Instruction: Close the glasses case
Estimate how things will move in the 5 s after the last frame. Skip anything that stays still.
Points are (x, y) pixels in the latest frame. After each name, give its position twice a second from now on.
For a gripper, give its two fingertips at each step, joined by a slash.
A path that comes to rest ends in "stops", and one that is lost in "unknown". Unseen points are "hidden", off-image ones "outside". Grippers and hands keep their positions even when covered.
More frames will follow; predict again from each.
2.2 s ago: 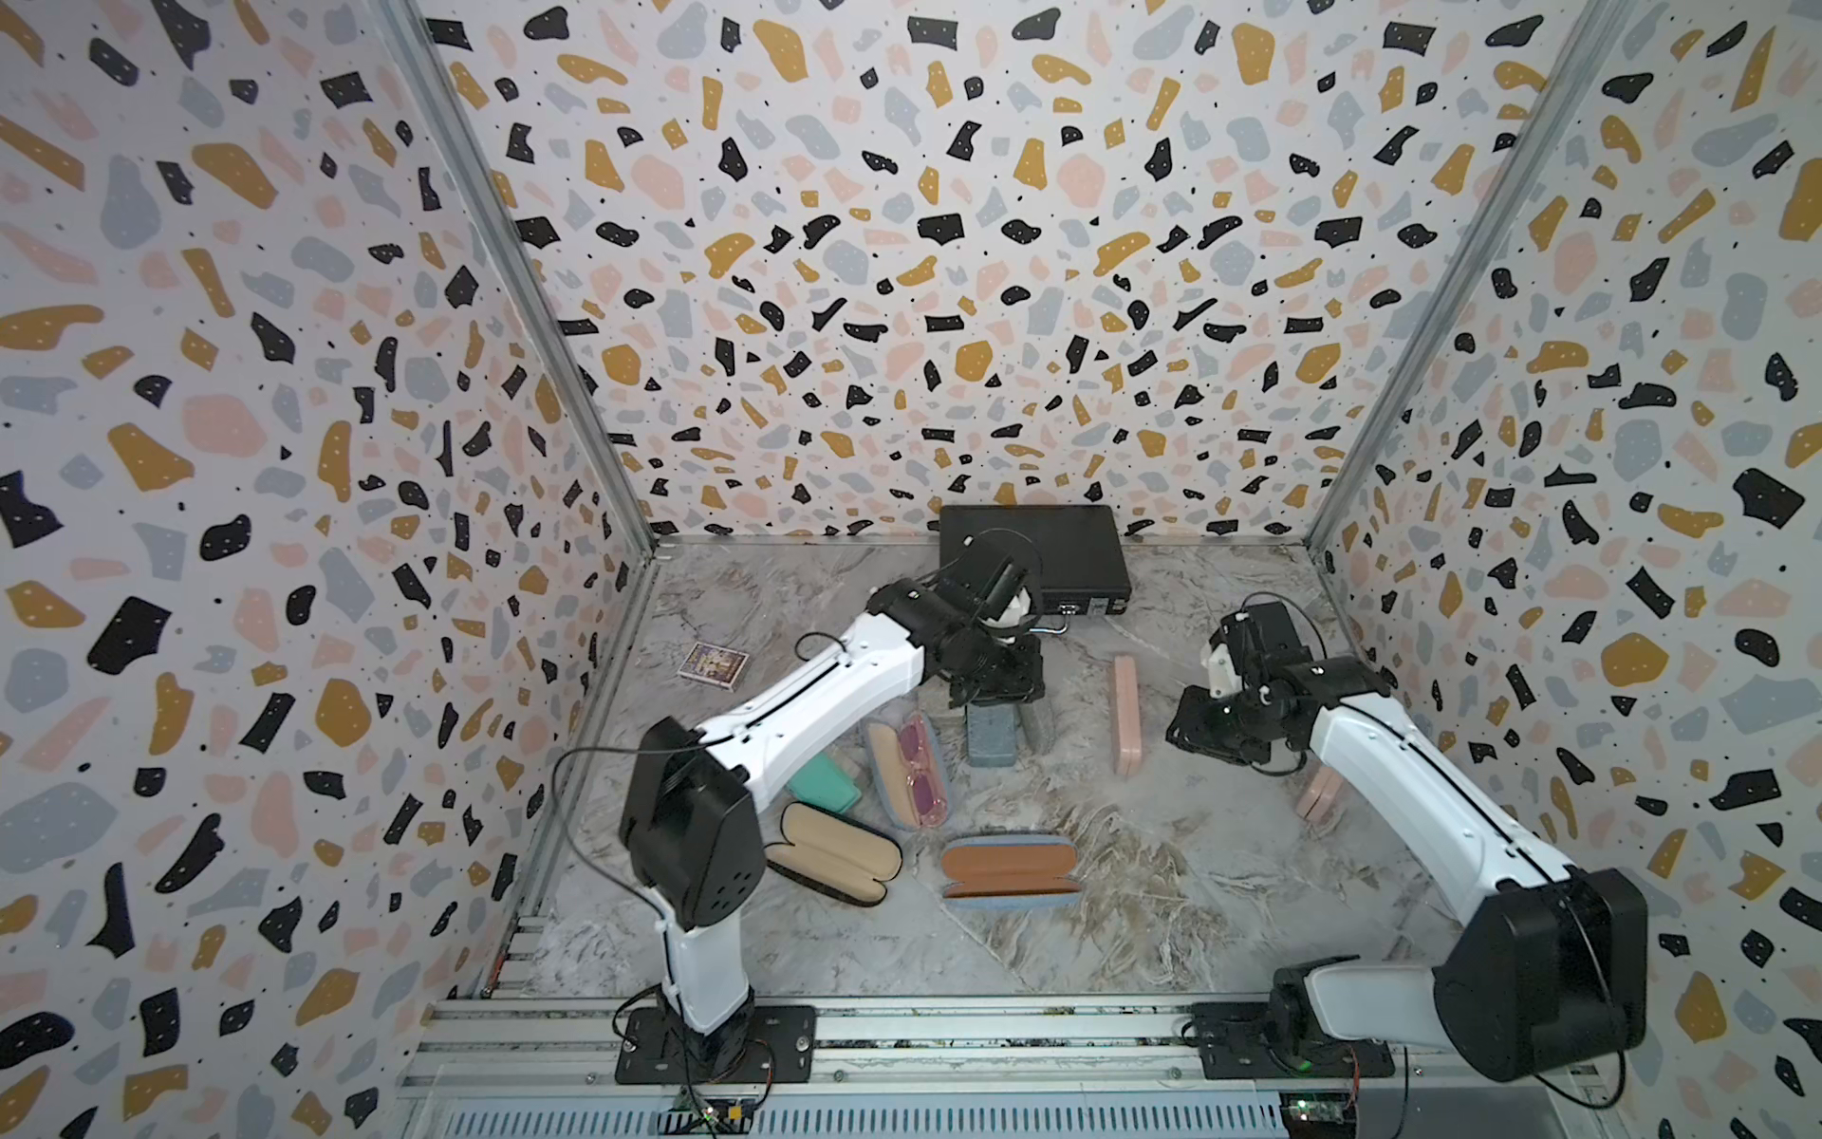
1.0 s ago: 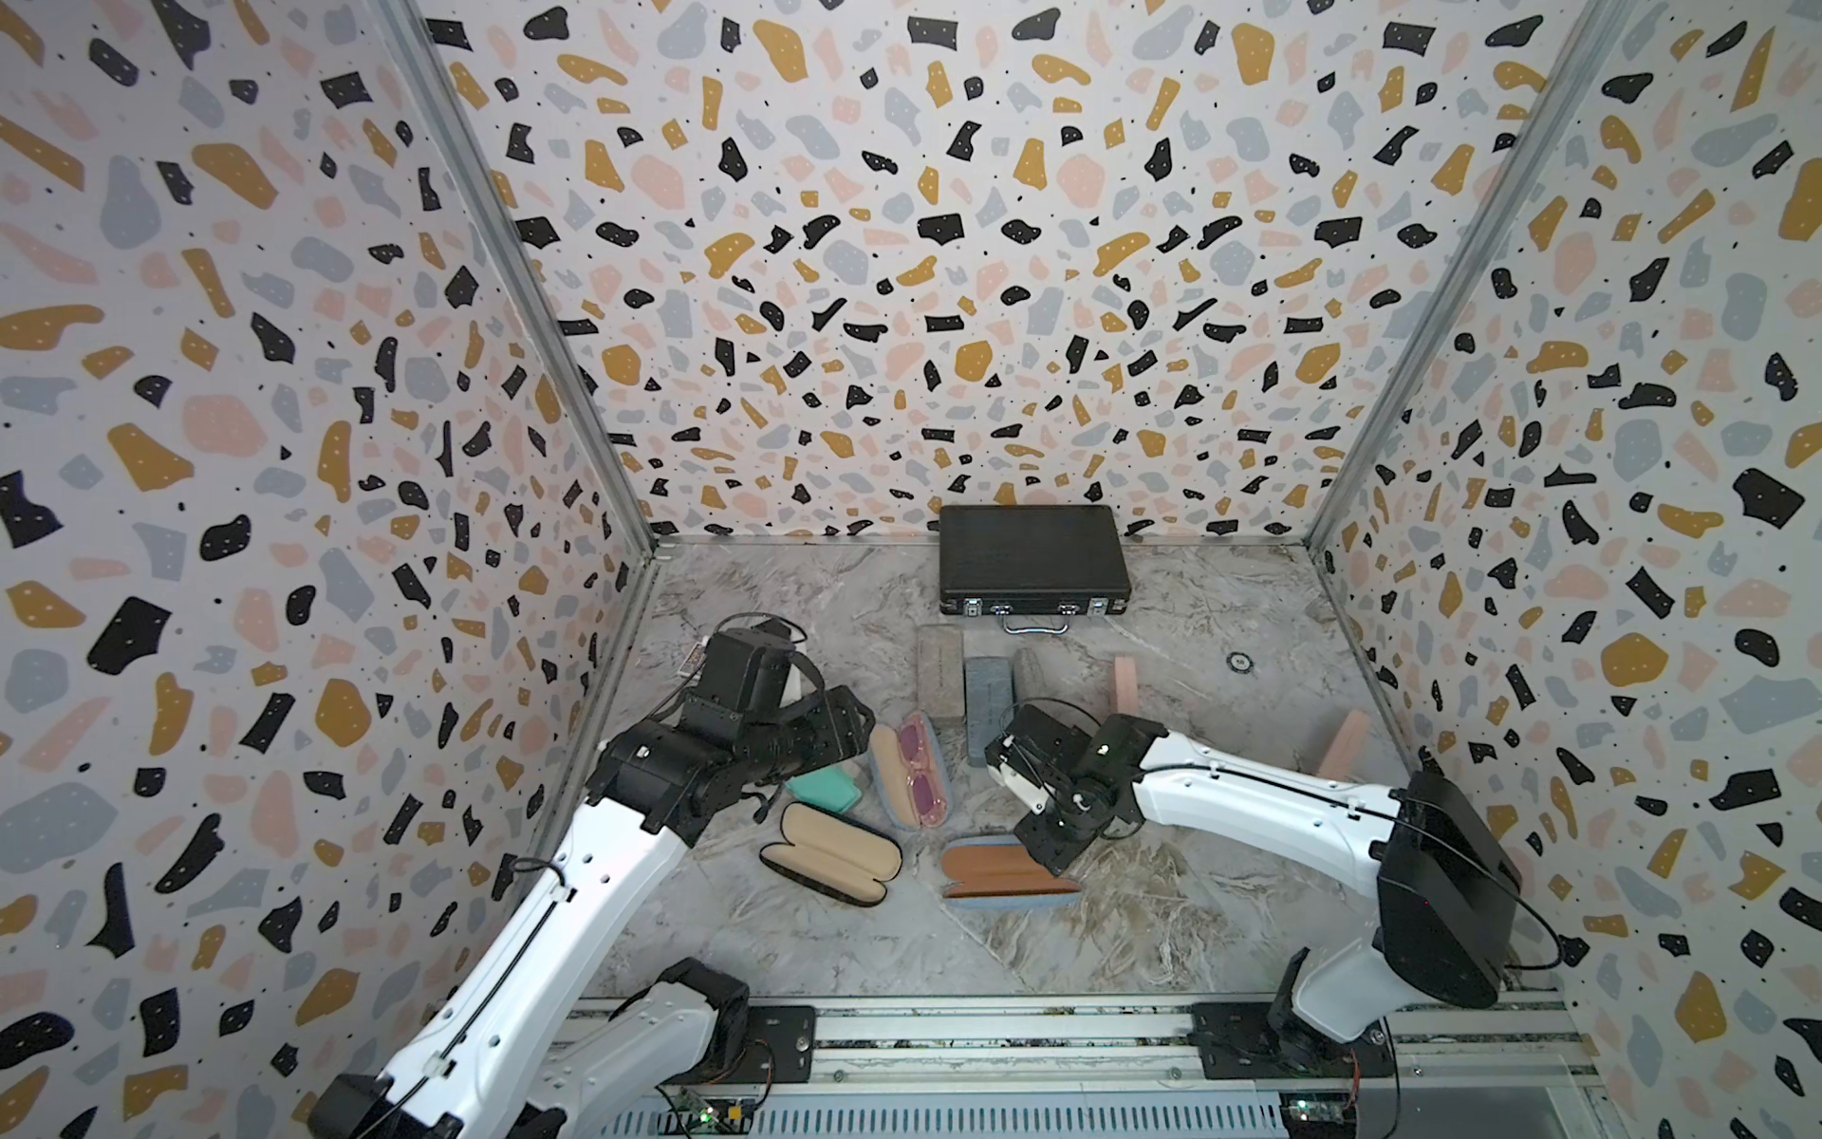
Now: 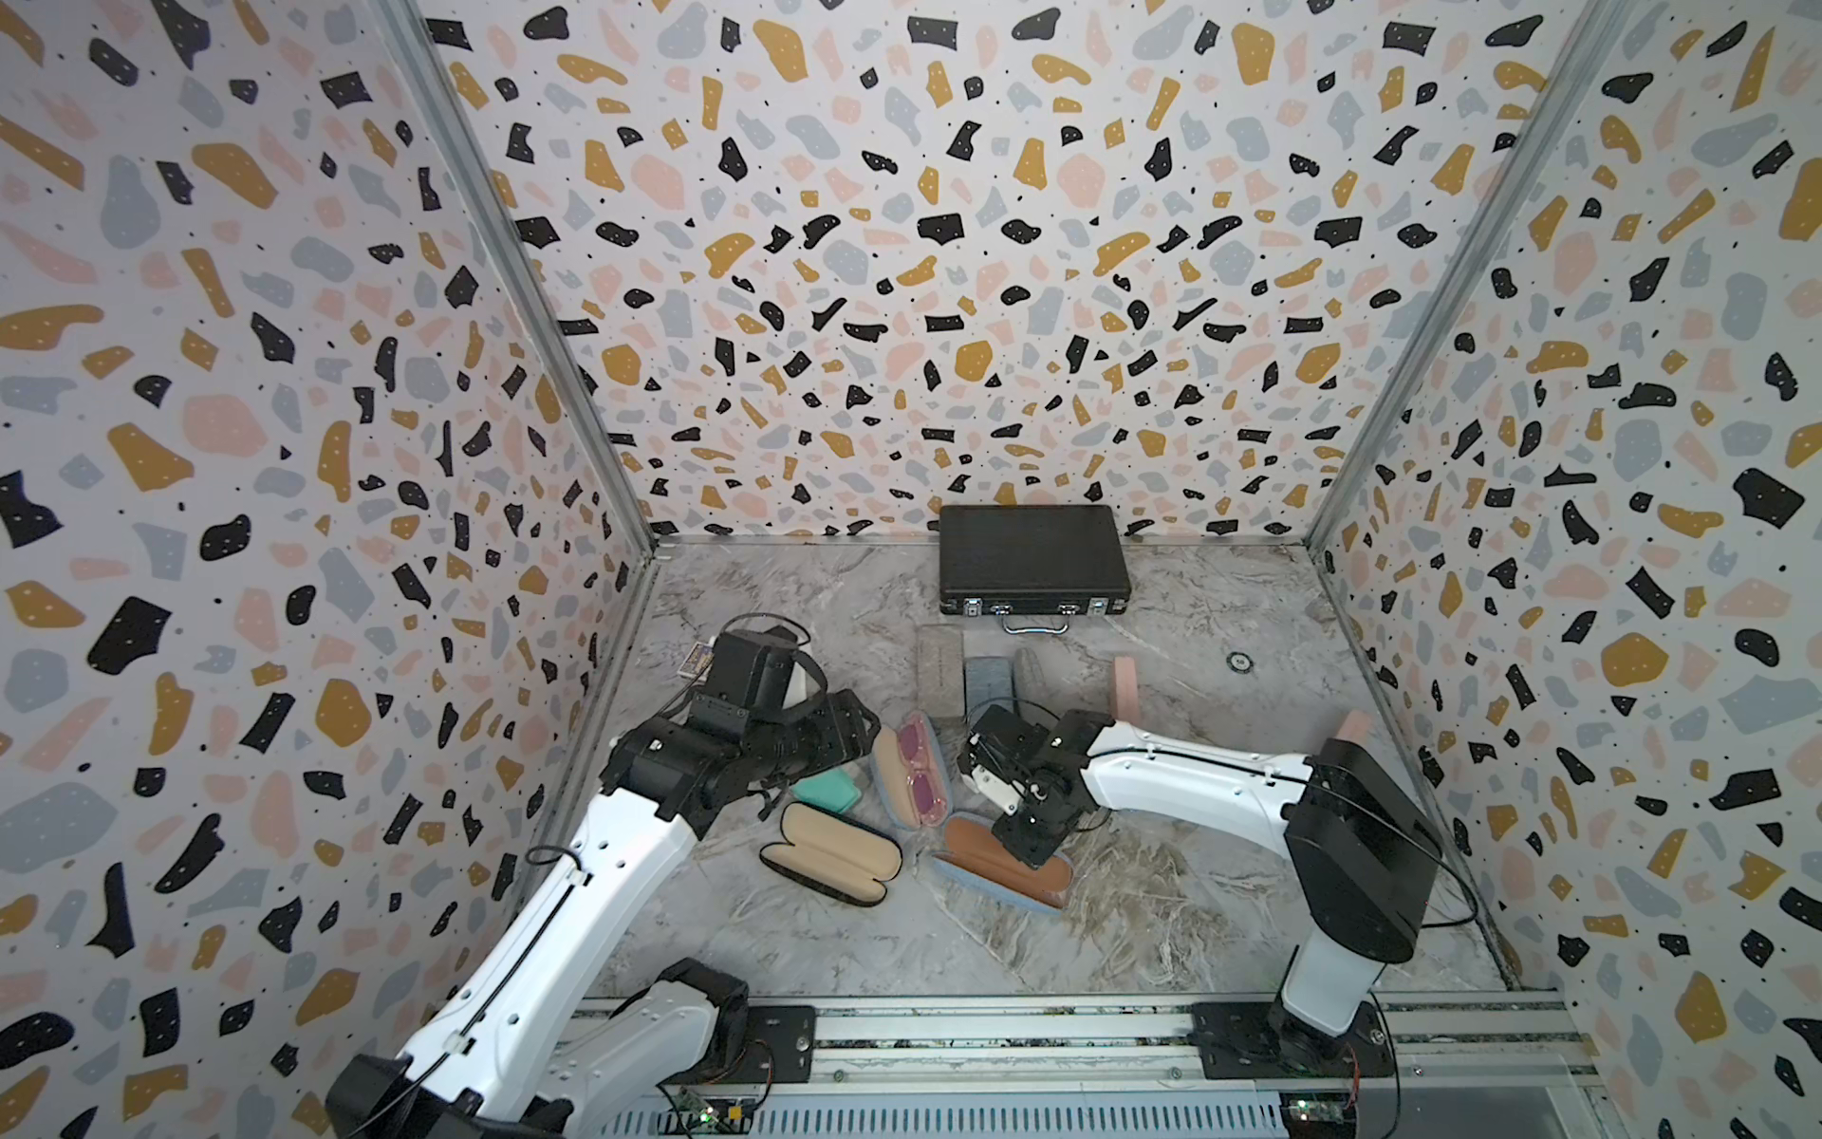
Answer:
blue glasses case with brown lining: (1005, 863) (1014, 863) (1053, 863) stops
robot's left gripper: (828, 743)/(877, 723) (836, 746)/(884, 724) (847, 754)/(893, 732) (857, 783)/(900, 760) (897, 806)/(924, 797) (955, 825)/(957, 825) (981, 853)/(982, 853) (1019, 854)/(1021, 854) stops
robot's right gripper: (1021, 850)/(1033, 837) (1036, 852)/(1044, 843) (1080, 853)/(1087, 846) (1101, 853)/(1112, 849) (1094, 832)/(1120, 826) (1146, 837)/(1147, 837) (1121, 845)/(1122, 845) (1111, 853)/(1112, 853) (1102, 856)/(1103, 855) stops

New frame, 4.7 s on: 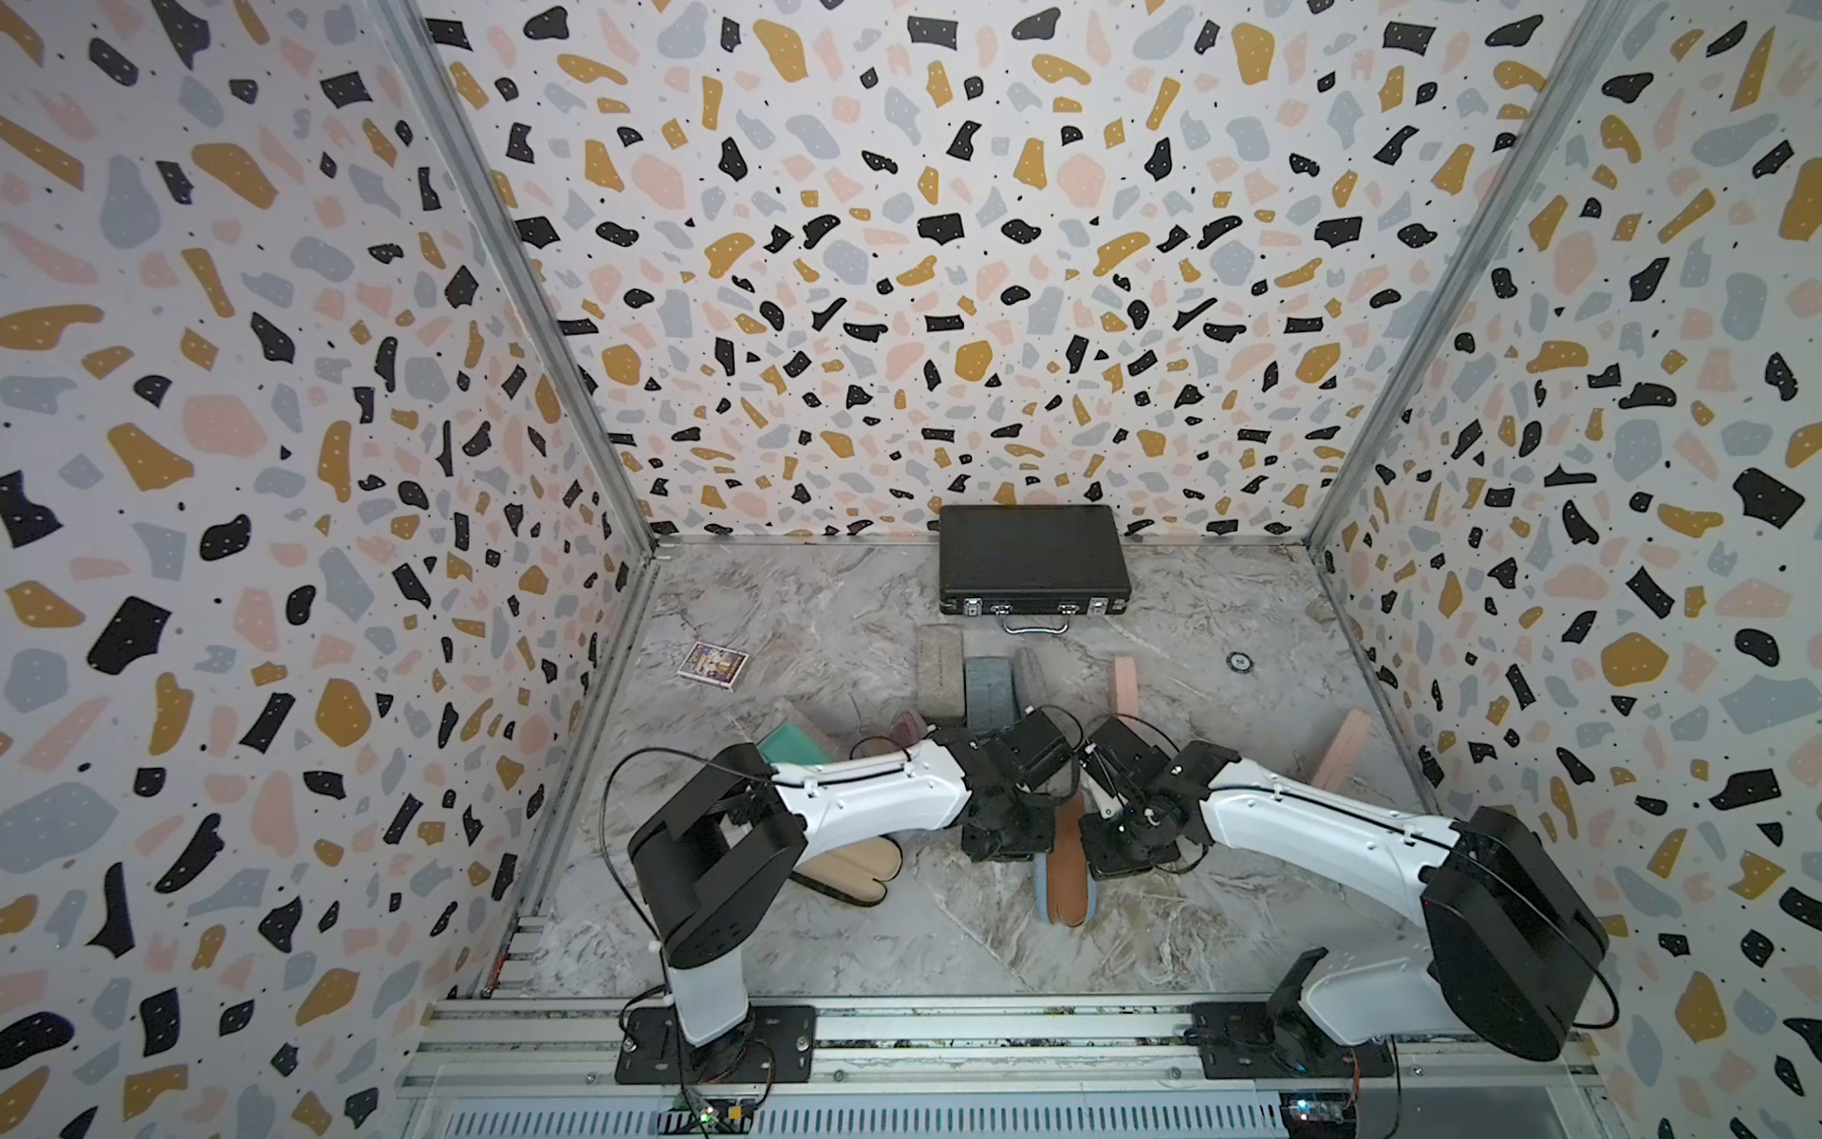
blue case with pink glasses: (911, 769) (911, 769) (911, 769) (911, 769) (911, 769) (911, 769) (909, 769) (905, 768) (902, 766) (917, 772) (951, 800)
robot's left gripper: (1033, 853)/(1034, 853) (1030, 855)/(1032, 855) (1034, 861)/(1035, 861) (1048, 856)/(1050, 856) (957, 760)/(970, 759) (806, 784)/(873, 761) (790, 789)/(855, 761) (791, 796)/(855, 768) stops
robot's right gripper: (1096, 866)/(1098, 866) (1092, 868)/(1093, 868) (1085, 869)/(1086, 869) (1072, 853)/(1073, 853) (1063, 824)/(1088, 816) (972, 768)/(999, 761) (934, 767)/(958, 760) (931, 772)/(949, 768) (930, 770)/(941, 767) (945, 781)/(953, 779) (979, 809)/(987, 807)

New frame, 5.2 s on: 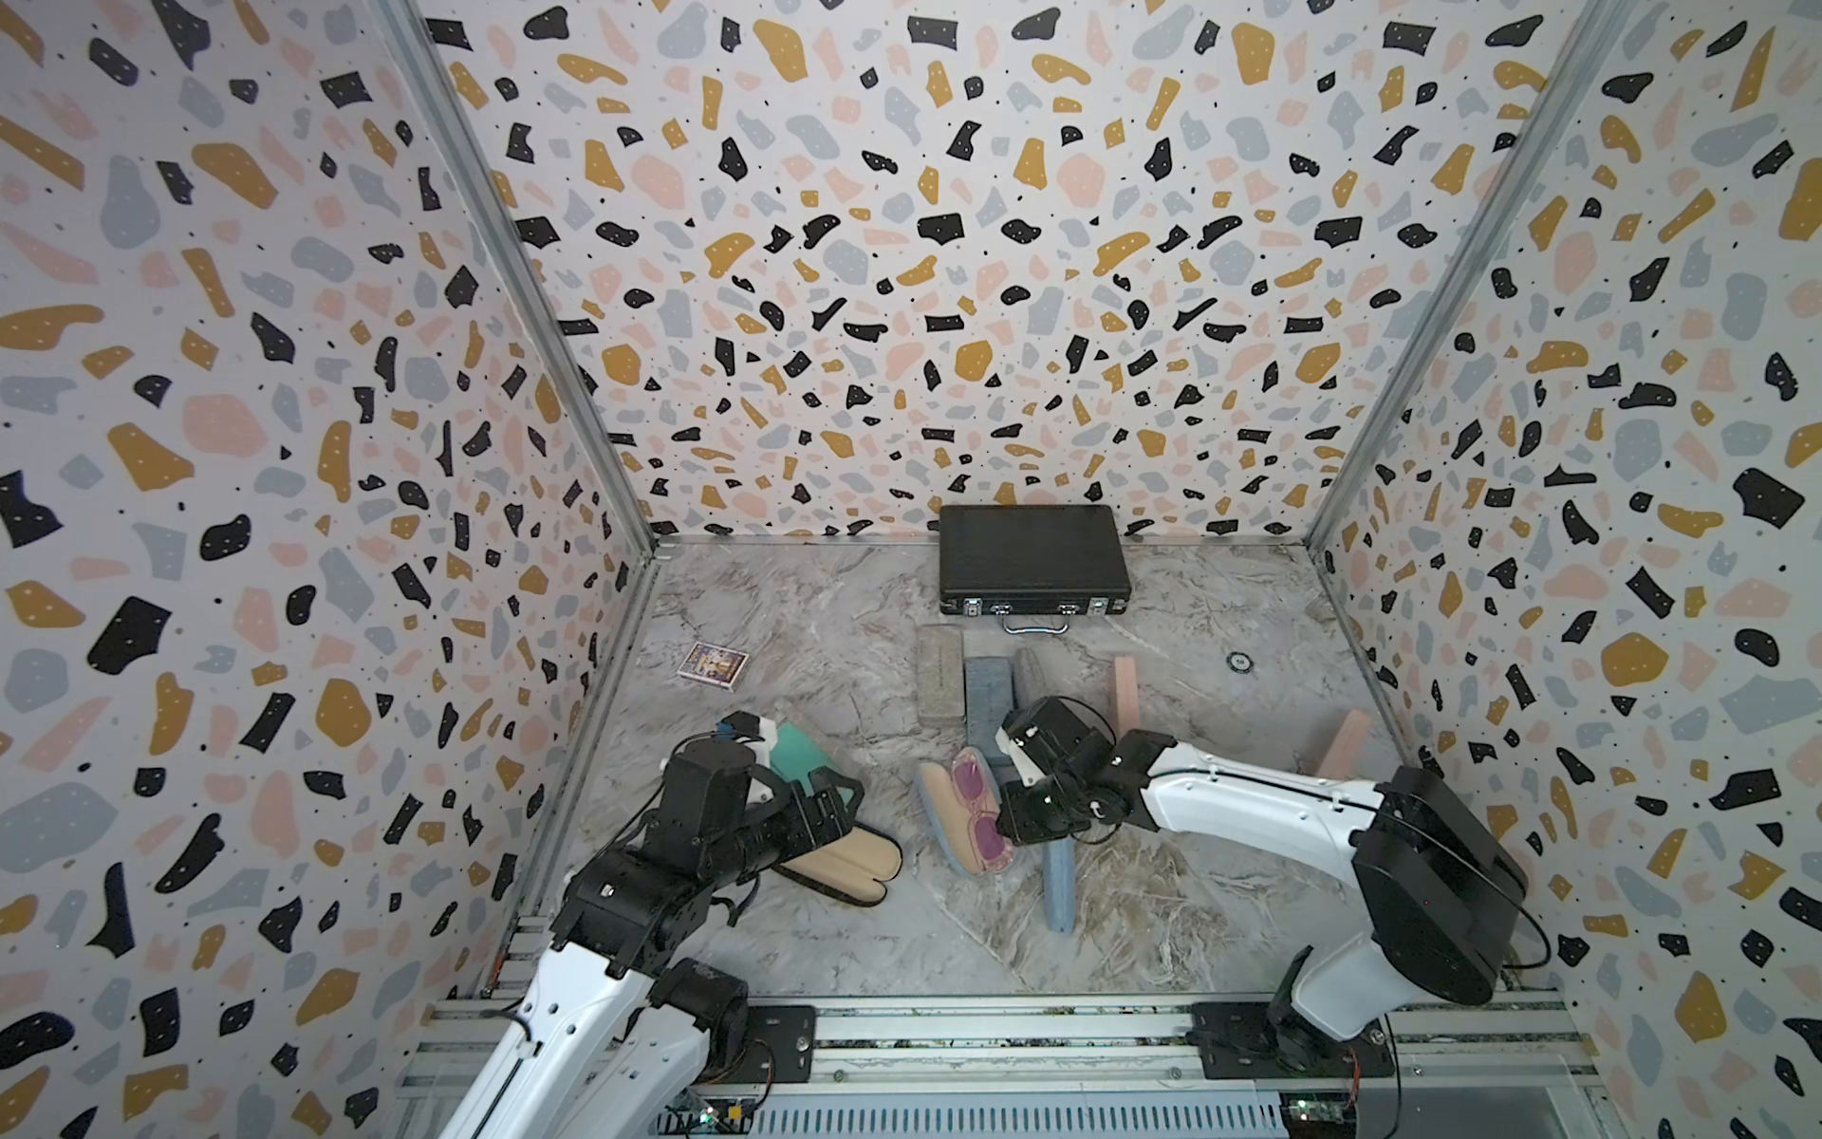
blue glasses case with brown lining: (1059, 863) (1059, 863) (1059, 863) (1055, 863) (1053, 863) (1053, 863) (1056, 862) (1059, 860) (1059, 860) (1088, 803) (1227, 715)
robot's right gripper: (999, 827)/(1008, 825) (1008, 852)/(1021, 851) (1013, 841)/(1041, 839) (1061, 853)/(1095, 850) (1052, 853)/(1088, 849) (1049, 852)/(1087, 848) (1055, 851)/(1094, 847) (1055, 845)/(1095, 841) (1045, 857)/(1081, 852) (1080, 790)/(1100, 788) (1218, 704)/(1239, 708)

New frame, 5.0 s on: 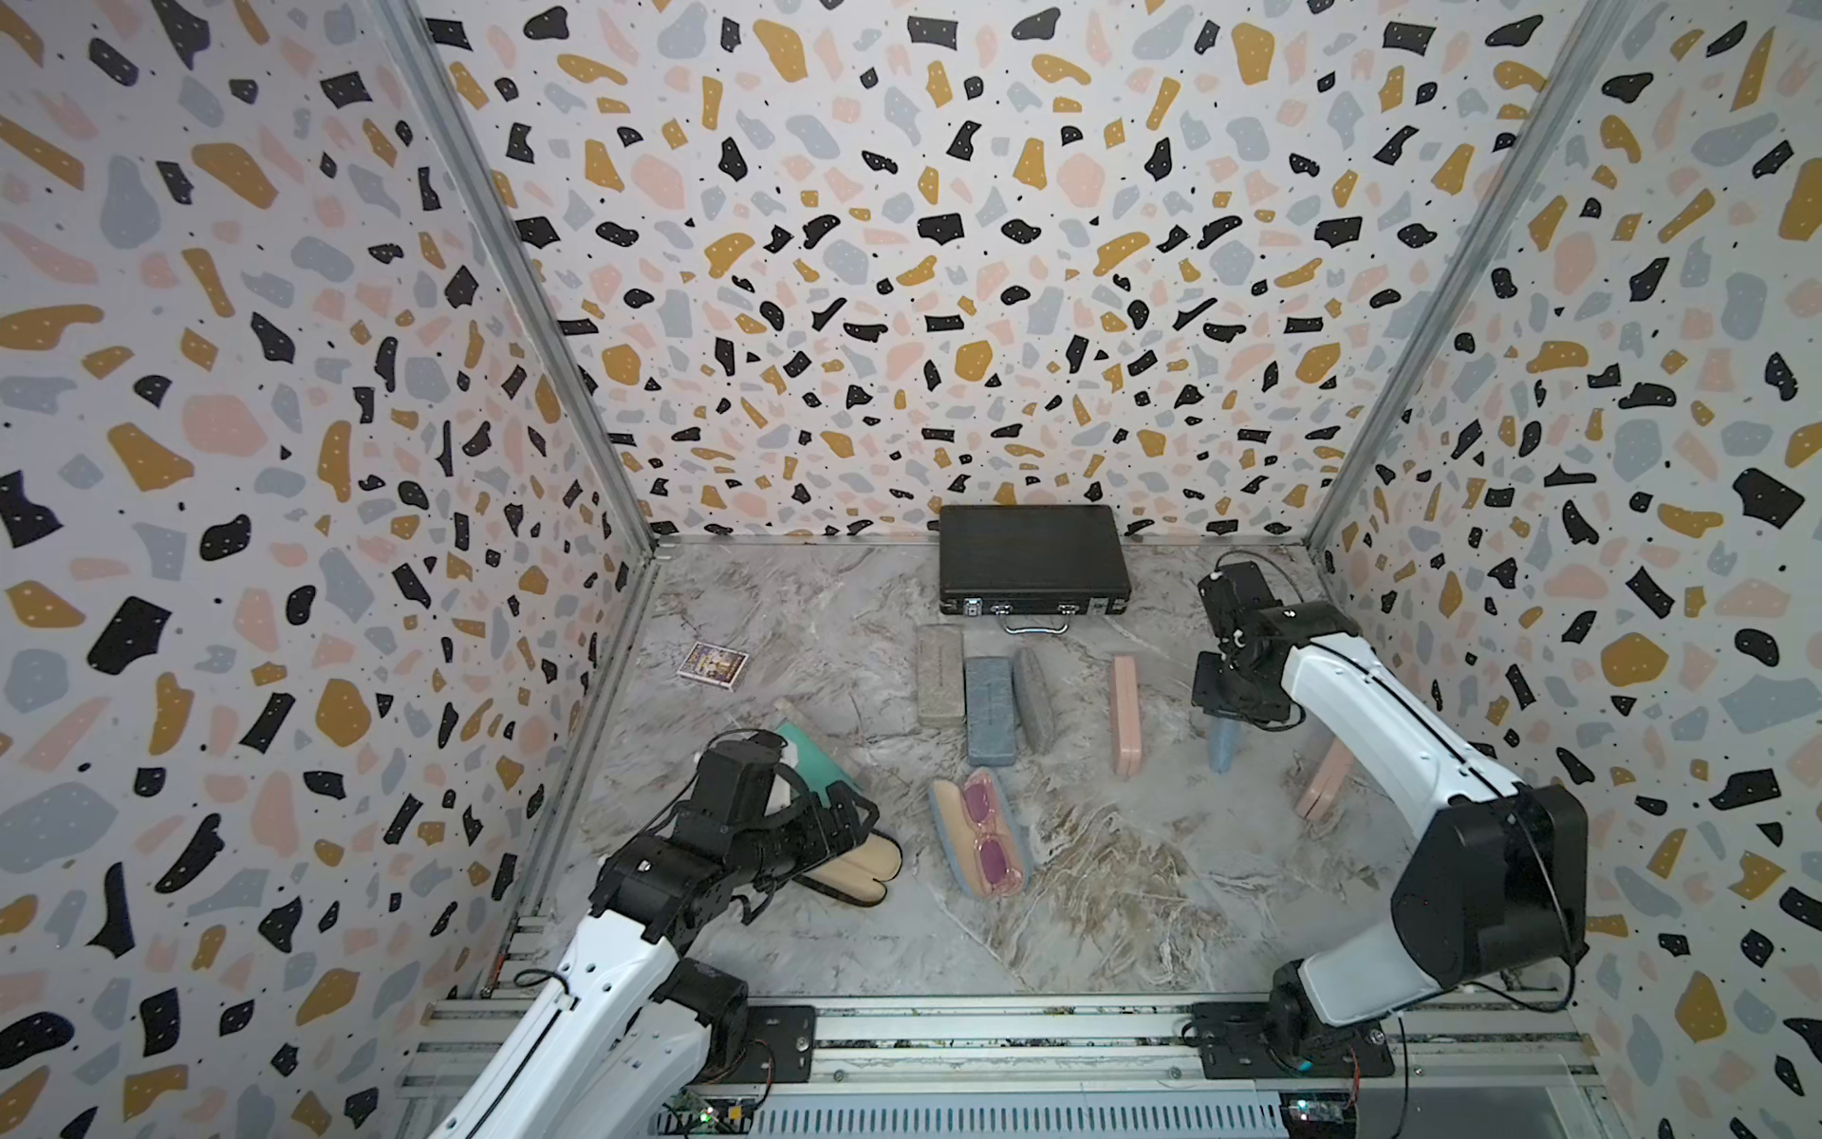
robot's left gripper: (817, 844)/(875, 811) (822, 847)/(880, 812) (842, 844)/(875, 823) (891, 840)/(893, 839) (900, 857)/(902, 856) (921, 849)/(923, 848) (931, 854)/(933, 853) stops
robot's right gripper: (1218, 704)/(1239, 708) (1197, 735)/(1219, 741) (1212, 725)/(1239, 733) (1157, 803)/(1158, 803) (1103, 825)/(1103, 825) (1070, 819)/(1071, 819) (1046, 823)/(1047, 823) (1020, 829)/(1021, 829) (1011, 830)/(1012, 830) stops

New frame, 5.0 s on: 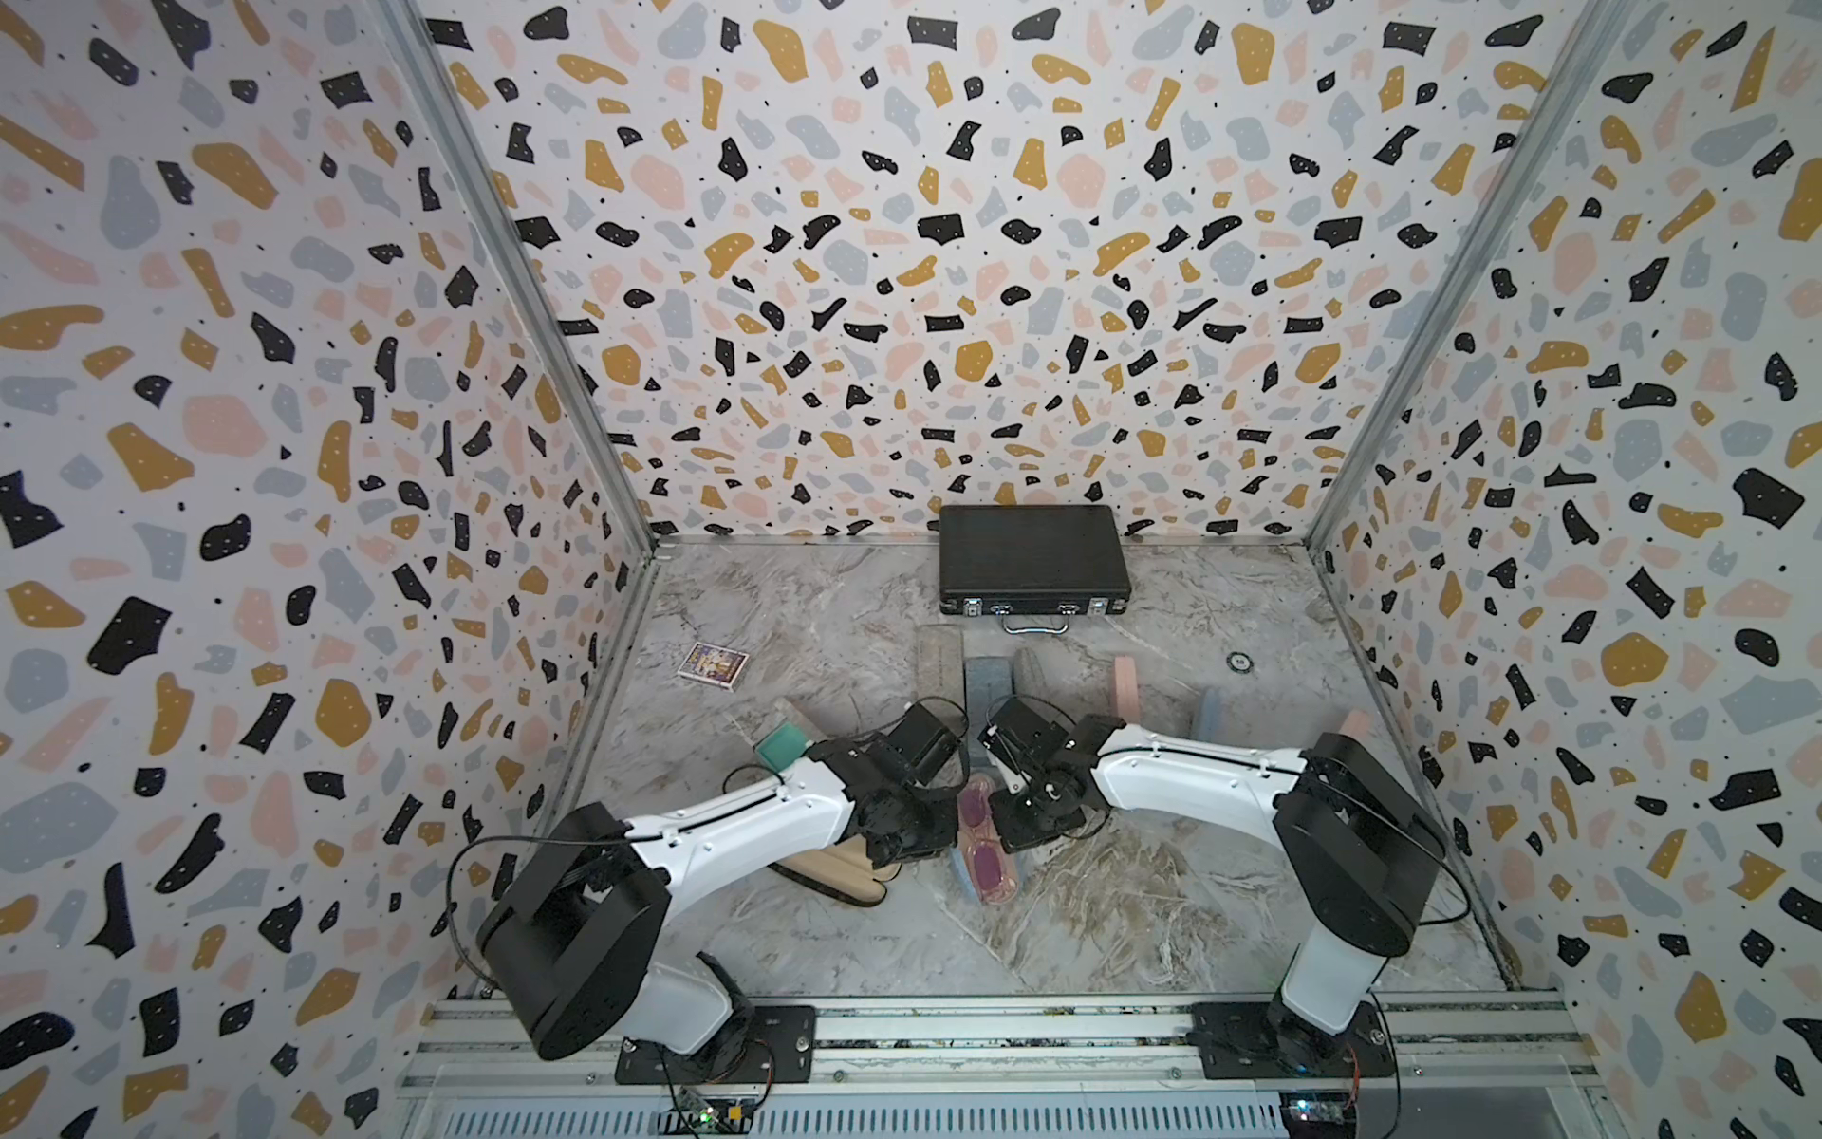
blue case with pink glasses: (979, 840) (983, 846) (984, 848) (985, 850) (976, 858) (971, 863) (968, 863) (965, 860) (1019, 850) (1073, 840) (1113, 831)
robot's left gripper: (943, 846)/(945, 846) (949, 852)/(951, 852) (954, 857)/(956, 857) (957, 862)/(958, 862) (979, 841)/(981, 841) (953, 807)/(960, 806) (817, 830)/(876, 808) (795, 848)/(855, 823) stops
robot's right gripper: (1009, 838)/(1010, 838) (1011, 841)/(1011, 841) (1010, 843)/(1010, 843) (1009, 842)/(1009, 842) (993, 847)/(994, 847) (1008, 834)/(1029, 824) (977, 903)/(1026, 863) (956, 913)/(1001, 873) (972, 894)/(1008, 864) (1071, 859)/(1114, 844) (1090, 852)/(1133, 842)

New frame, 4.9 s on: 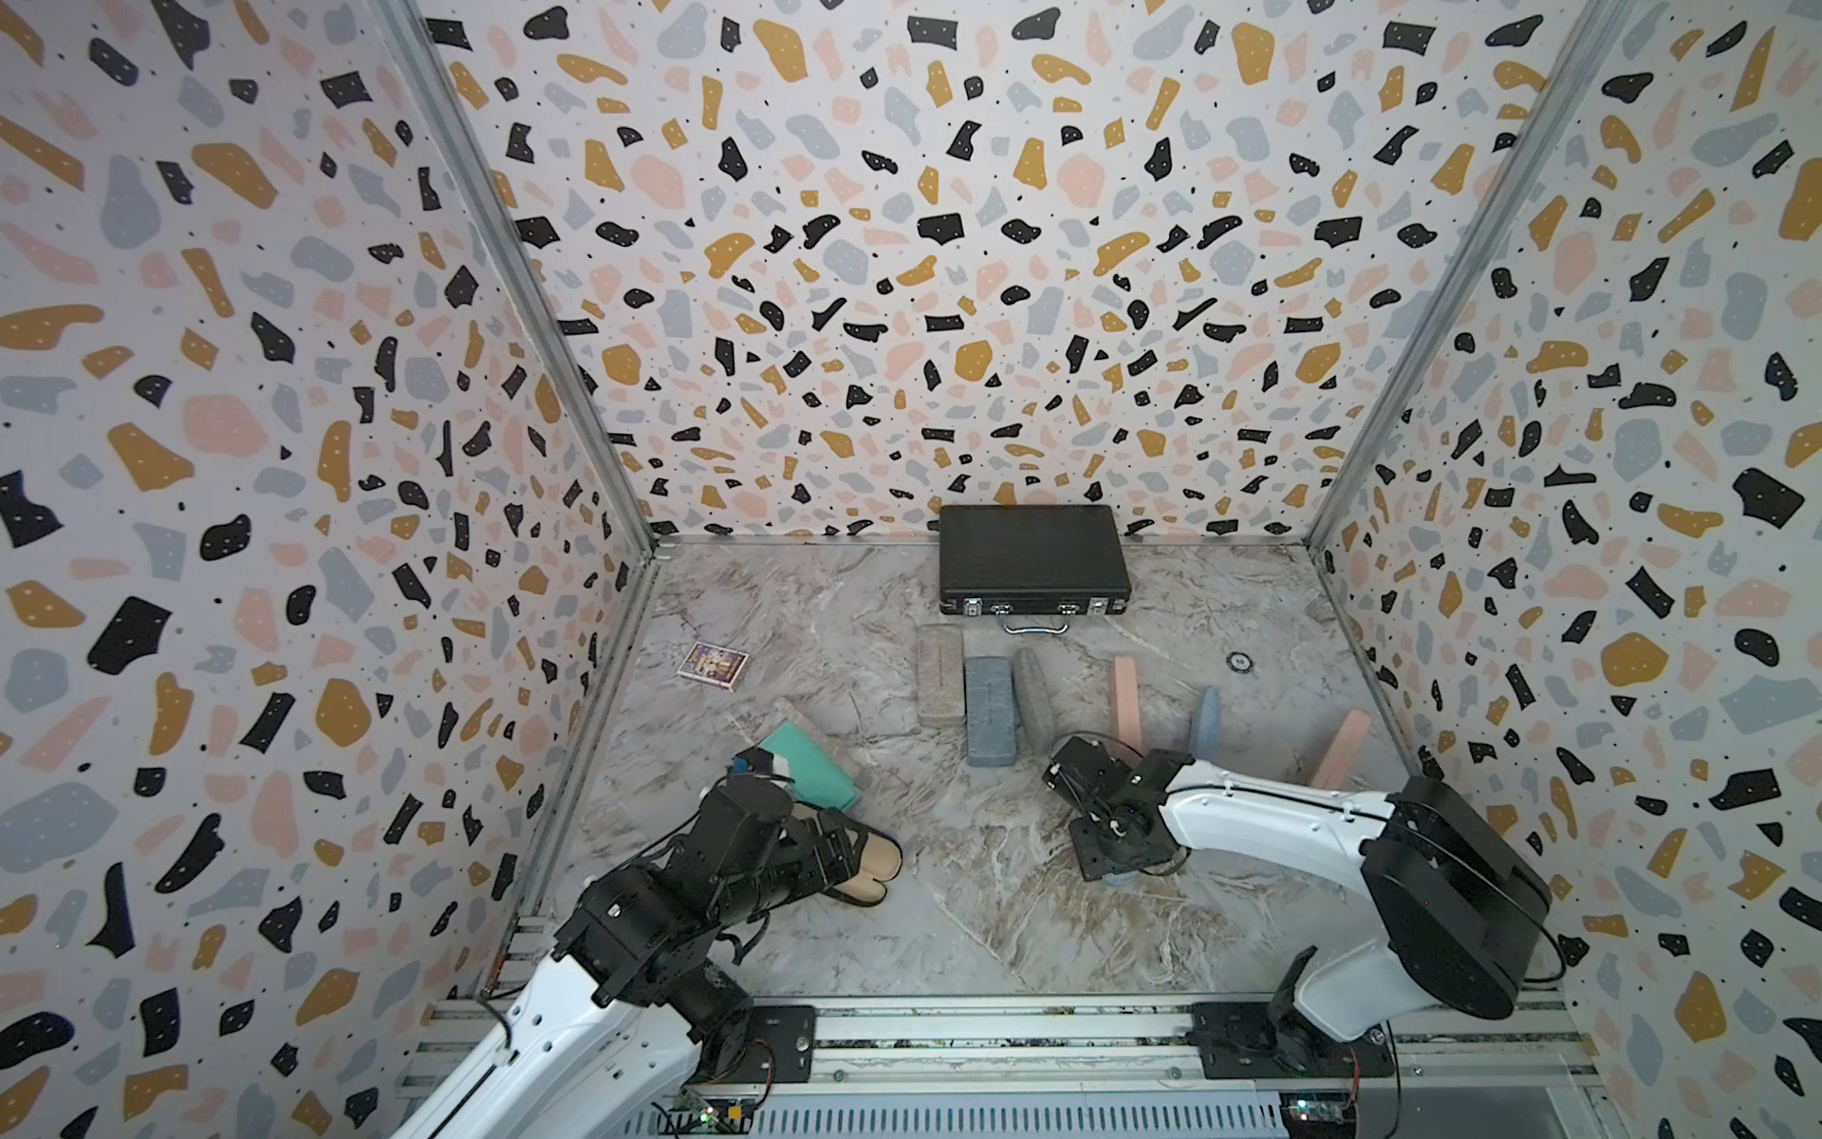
black glasses case with tan lining: (831, 851) (831, 851) (831, 851) (831, 851) (831, 851) (831, 851) (891, 850) (950, 849) (984, 847) stops
robot's left gripper: (805, 856)/(864, 831) (785, 856)/(850, 829) (746, 852)/(818, 821) (708, 866)/(783, 827) (715, 869)/(788, 829) (722, 867)/(794, 828) (732, 868)/(803, 829) (765, 870)/(832, 832) (798, 870)/(859, 833) (819, 870)/(871, 838) (861, 862)/(863, 861)
robot's right gripper: (1092, 857)/(1135, 847) (1079, 842)/(1125, 831) (1075, 860)/(1123, 841) (940, 849)/(972, 820) (890, 872)/(918, 841) (885, 859)/(896, 846) (925, 865)/(930, 860) (1009, 869)/(1015, 866) (1034, 877)/(1052, 874) (1034, 888)/(1065, 882) (1079, 856)/(1080, 856)

